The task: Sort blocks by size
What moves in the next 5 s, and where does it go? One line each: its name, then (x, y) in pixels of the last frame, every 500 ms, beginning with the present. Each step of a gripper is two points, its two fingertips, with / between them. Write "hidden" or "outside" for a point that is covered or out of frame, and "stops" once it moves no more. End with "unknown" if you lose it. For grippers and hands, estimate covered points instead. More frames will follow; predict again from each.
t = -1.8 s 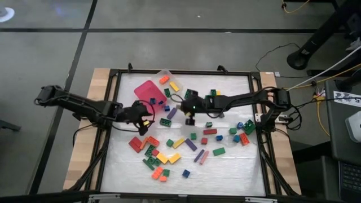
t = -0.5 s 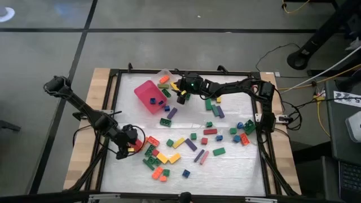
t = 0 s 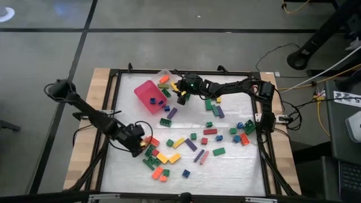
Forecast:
orange long block: (144, 143) (144, 142) (145, 140) (153, 122) hidden hidden hidden hidden hidden (164, 85) (164, 85)
yellow long block: (178, 143) (178, 143) (178, 143) (178, 143) (178, 143) (178, 143) (178, 143) (178, 144) (174, 137) (170, 115) (167, 87)
green cube: (170, 143) (170, 143) (170, 143) (170, 143) (170, 143) (170, 143) (170, 143) (170, 143) (167, 139) (164, 136) (164, 136)
robot's left gripper: (143, 141)/(145, 146) (144, 139)/(146, 144) (146, 140)/(147, 141) (159, 120)/(159, 122) (163, 88)/(164, 90) (165, 78)/(167, 80) (164, 78)/(167, 82) (164, 78)/(167, 82) (166, 81)/(169, 86) (151, 98)/(154, 103) (146, 116)/(147, 121)
robot's right gripper: (173, 90)/(175, 84) (174, 90)/(176, 84) (186, 95)/(186, 89) (189, 119)/(187, 113) (186, 135)/(184, 129) (184, 141)/(181, 135) (182, 142)/(179, 136) (181, 144)/(179, 138) (179, 138)/(178, 137) (174, 109)/(174, 108) (176, 85)/(176, 83)

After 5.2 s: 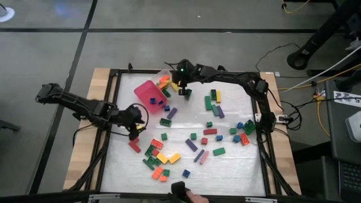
red long block: (135, 147) (135, 147) (135, 147) hidden hidden (161, 139) (170, 102) (169, 79) (173, 81) stops
robot's left gripper: (145, 123)/(146, 128) (140, 138)/(141, 142) (138, 146)/(137, 152) (138, 145)/(136, 151) (142, 148)/(141, 151) (162, 141)/(161, 144) (172, 99)/(173, 103) (168, 77)/(170, 80) (169, 78)/(173, 84) (170, 79)/(173, 84) (171, 81)/(175, 86)
robot's right gripper: (175, 83)/(175, 80) (175, 83)/(175, 80) (175, 83)/(176, 80) (177, 84)/(177, 81) (196, 86)/(196, 83) (211, 93)/(211, 90) (213, 115)/(212, 112) (207, 130)/(206, 127) (208, 132)/(207, 126) (215, 134)/(215, 127) (214, 134)/(213, 128)

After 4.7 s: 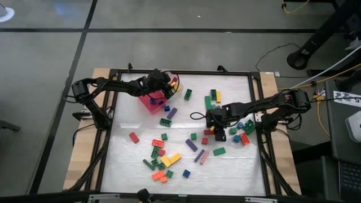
red long block: (134, 137) (134, 137) (134, 137) (134, 137) (134, 137) (134, 137) (134, 137) (134, 137) (134, 137) (137, 138) (152, 130)
dark red long block: (210, 131) (208, 132) (206, 132) (196, 117) (184, 97) (176, 87) (174, 90) stops
robot's left gripper: (170, 79)/(173, 84) (173, 80)/(176, 86) (163, 89)/(166, 96) (150, 109)/(153, 115) (140, 125)/(144, 130) (136, 134)/(142, 137) (129, 140)/(136, 139) (128, 139)/(135, 136) (130, 138)/(136, 136) (134, 137)/(137, 136) (156, 127)/(158, 127)
robot's right gripper: (214, 134)/(214, 127) (214, 134)/(214, 128) (212, 134)/(212, 130) (196, 125)/(196, 121) (179, 94)/(179, 90) (175, 88)/(176, 83) (172, 85)/(174, 78) (180, 86)/(181, 80) (188, 87)/(188, 81) (204, 84)/(204, 77) (213, 85)/(214, 79)

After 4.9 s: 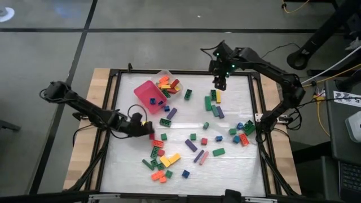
red long block: (151, 134) (155, 113) (158, 93) (163, 77) (168, 79) (170, 82) hidden hidden hidden hidden hidden
small green studded brick: (206, 125) hidden hidden hidden hidden hidden hidden hidden hidden (155, 95) (151, 93)
robot's left gripper: (151, 132)/(154, 132) (162, 96)/(164, 97) (158, 78)/(161, 80) (162, 75)/(167, 78) (166, 73)/(172, 76) (170, 75)/(175, 79) (178, 87)/(181, 94) (170, 99)/(172, 107) (159, 114)/(160, 121) (157, 121)/(157, 129) (159, 123)/(159, 131)
robot's right gripper: (213, 83)/(214, 77) (213, 103)/(213, 98) (208, 120)/(206, 114) (209, 129)/(205, 123) (210, 128)/(206, 122) (208, 129)/(205, 124) (205, 128)/(203, 126) (180, 116)/(179, 112) (163, 100)/(163, 95) (156, 100)/(155, 94) (169, 95)/(168, 89)

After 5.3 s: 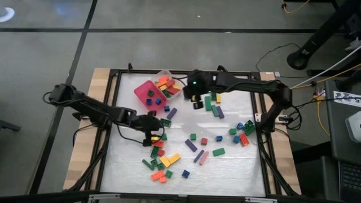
green cube: (164, 136) (164, 136) (164, 136) hidden (162, 93) hidden hidden hidden hidden hidden hidden
robot's left gripper: (163, 128)/(162, 136) (164, 133)/(164, 141) (165, 134)/(165, 141) (169, 130)/(169, 134) (166, 96)/(167, 99) (151, 92)/(155, 95) stops
robot's right gripper: (186, 96)/(185, 89) (207, 102)/(207, 95) (212, 113)/(211, 107) (202, 131)/(200, 125) (196, 139)/(194, 133) (194, 138)/(193, 132) stops

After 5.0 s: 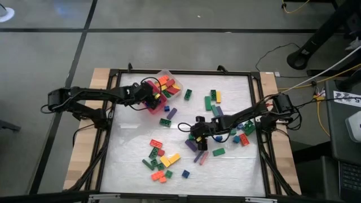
green cube: (192, 136) (187, 135) (168, 102) (157, 100) (156, 98) stops
red-orange studded brick: (156, 144) (156, 144) (156, 144) (156, 144) (156, 144) (156, 144) (156, 144) (157, 145) (160, 140) (170, 116) (169, 90)
robot's left gripper: (150, 92)/(155, 96) (152, 93)/(156, 97) (155, 108)/(157, 113) (154, 119)/(155, 125) (155, 128)/(155, 134) (155, 138)/(153, 145) (156, 139)/(154, 146) (156, 140)/(154, 146) (157, 139)/(156, 143) (170, 117)/(169, 121) (167, 84)/(169, 89)
robot's right gripper: (192, 139)/(192, 133) (186, 137)/(186, 132) (168, 105)/(168, 100) (155, 100)/(156, 94) (167, 103)/(167, 97) (192, 106)/(192, 100) (200, 119)/(199, 112) (209, 130)/(208, 123) (216, 133)/(214, 126) (200, 144)/(199, 137) (192, 146)/(192, 140)

